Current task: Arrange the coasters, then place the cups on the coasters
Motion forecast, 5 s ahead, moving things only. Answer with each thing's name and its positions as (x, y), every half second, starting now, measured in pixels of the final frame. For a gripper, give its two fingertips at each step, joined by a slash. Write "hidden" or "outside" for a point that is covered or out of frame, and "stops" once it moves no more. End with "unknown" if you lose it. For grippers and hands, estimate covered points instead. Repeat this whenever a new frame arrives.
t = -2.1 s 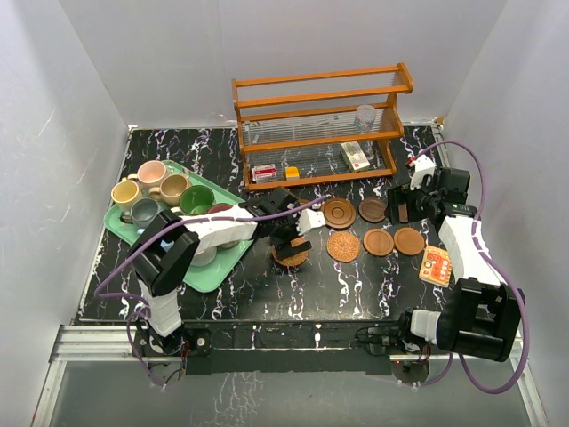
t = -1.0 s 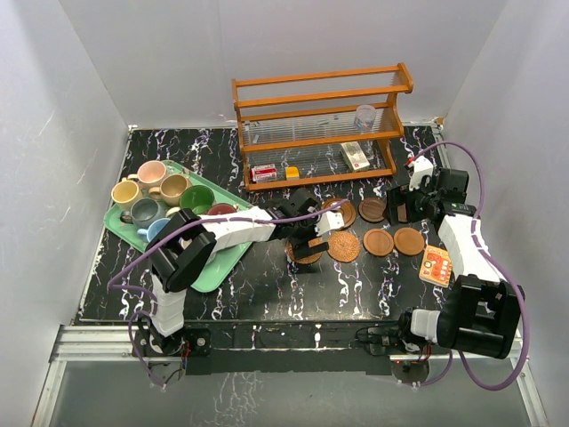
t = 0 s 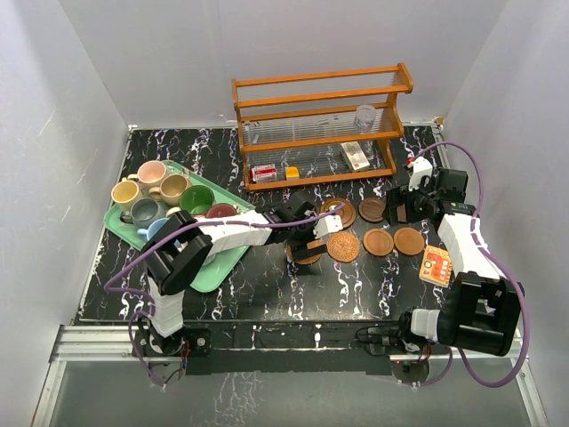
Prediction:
robot's left gripper: (301, 226)/(307, 255) (300, 226)/(307, 255) (298, 229)/(305, 258) (297, 230)/(304, 259) (297, 240)/(300, 270) (296, 241)/(299, 271) (295, 238)/(299, 268) (295, 236)/(300, 265) (298, 241)/(301, 271) (288, 200)/(298, 230) (216, 163)/(240, 182)
robot's right gripper: (383, 214)/(412, 205) (383, 215)/(411, 207) (383, 216)/(411, 208) (382, 216)/(411, 208) (382, 217)/(410, 209) (382, 218)/(410, 210) (382, 219)/(410, 210) (382, 219)/(410, 210) (383, 219)/(411, 211) (378, 209)/(406, 197) (361, 215)/(387, 200)

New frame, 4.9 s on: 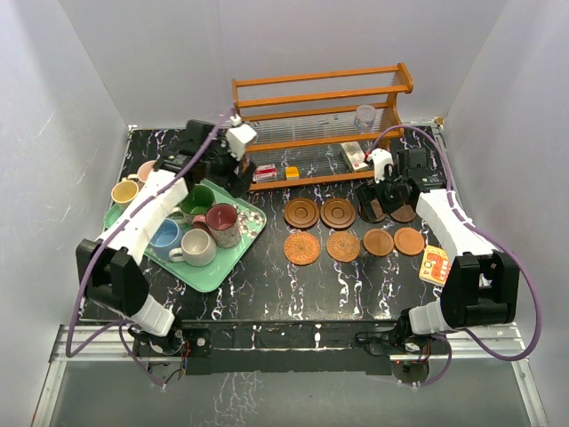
patterned mug with green interior: (198, 206) (198, 206) (198, 206) (199, 206) (199, 206) (201, 206) (203, 206) (207, 204) (207, 185) (226, 170) (279, 171)
robot's left gripper: (228, 167)/(250, 188) (159, 173)/(187, 178) (164, 185)/(186, 190) (181, 192)/(193, 195) (185, 193)/(194, 196) (190, 194)/(195, 196) (195, 195)/(199, 197) (196, 196)/(199, 197) (193, 173)/(196, 174) (210, 155)/(212, 156) (265, 155)/(267, 156)
robot's right gripper: (362, 215)/(388, 199) (358, 224)/(382, 208) (357, 222)/(381, 206) (357, 224)/(381, 208) (357, 225)/(382, 210) (357, 226)/(382, 211) (358, 226)/(382, 211) (358, 227)/(383, 212) (360, 227)/(384, 212) (365, 223)/(391, 210) (374, 219)/(402, 209)

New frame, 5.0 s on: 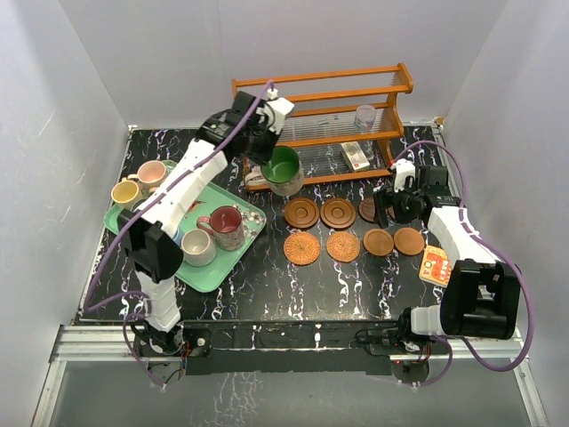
patterned mug with green interior: (283, 171) (292, 196) (298, 198) stops
robot's left gripper: (268, 156)/(270, 158) (282, 182)/(284, 183) (286, 184)/(288, 185) (290, 186)/(292, 187) (290, 192)/(292, 193) stops

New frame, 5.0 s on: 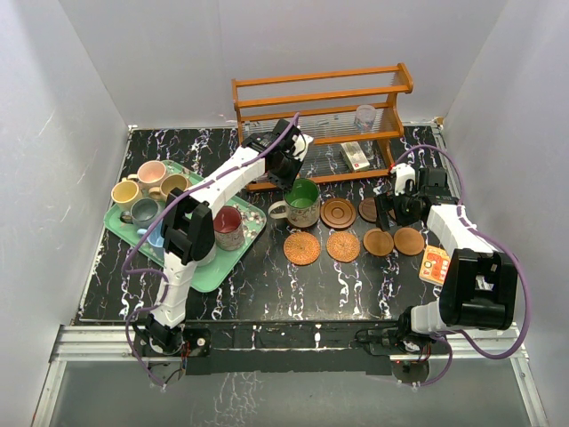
patterned pink mug with red interior: (227, 228) (227, 228) (227, 228) (227, 228) (227, 228) (227, 228) (227, 228) (227, 228) (227, 228) (231, 227) (242, 219)
robot's left gripper: (288, 191)/(291, 192) (288, 191)/(291, 192) (289, 189)/(293, 191) (286, 183)/(297, 189) (266, 166)/(286, 183) (193, 167)/(220, 176) (159, 172)/(183, 173) (208, 188)/(223, 198) (220, 208)/(228, 218) (226, 214)/(228, 217) (233, 197)/(234, 199)

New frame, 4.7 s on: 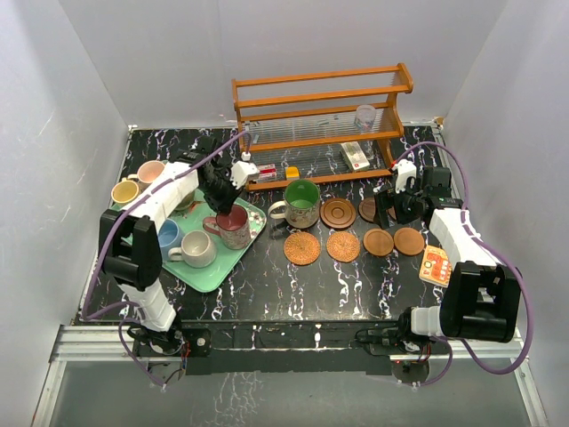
patterned pink mug with red interior: (232, 227) (247, 215) (267, 219) (297, 182) (322, 156) (341, 156) (350, 160) (353, 164) (359, 171) (374, 174) (389, 185)
robot's left gripper: (228, 212)/(229, 214) (240, 196)/(241, 197) (259, 204)/(261, 206) (289, 161)/(291, 163) (311, 143)/(314, 144) (331, 141)/(334, 142) (339, 145)/(342, 146) (344, 149)/(347, 150) (352, 152)/(357, 156) (350, 151)/(356, 158) (324, 155)/(340, 180)
robot's right gripper: (375, 219)/(402, 209) (375, 219)/(402, 209) (375, 220)/(403, 209) (374, 162)/(400, 149) (344, 149)/(367, 138) (348, 149)/(366, 144) (360, 149)/(372, 147) (367, 154)/(373, 153) (374, 160)/(379, 160) (390, 164)/(395, 163) (415, 182)/(420, 180)

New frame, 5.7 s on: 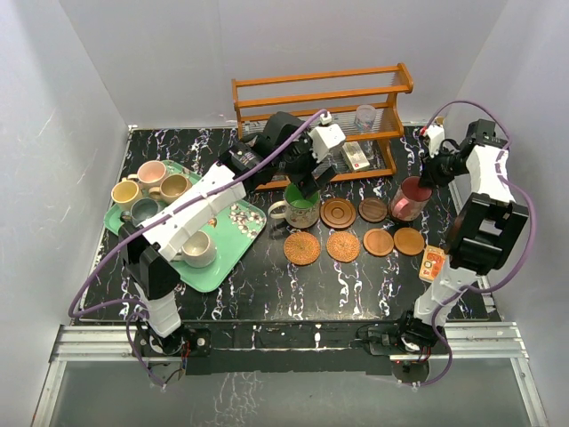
robot's left gripper: (307, 157)/(324, 186) (300, 155)/(318, 183) (299, 155)/(317, 183) (298, 156)/(317, 185) (299, 159)/(316, 187) (295, 157)/(313, 186) (275, 152)/(296, 179) (198, 145)/(227, 160) (159, 177)/(187, 183) (164, 194)/(185, 199) (161, 182)/(178, 186)
robot's right gripper: (419, 185)/(421, 183) (416, 186)/(418, 184) (416, 186)/(418, 184) (416, 186)/(418, 184) (414, 187)/(417, 184) (413, 189)/(420, 183) (419, 177)/(430, 168) (405, 166)/(424, 155) (377, 184)/(397, 172) (372, 199)/(390, 187) (371, 201)/(390, 189)

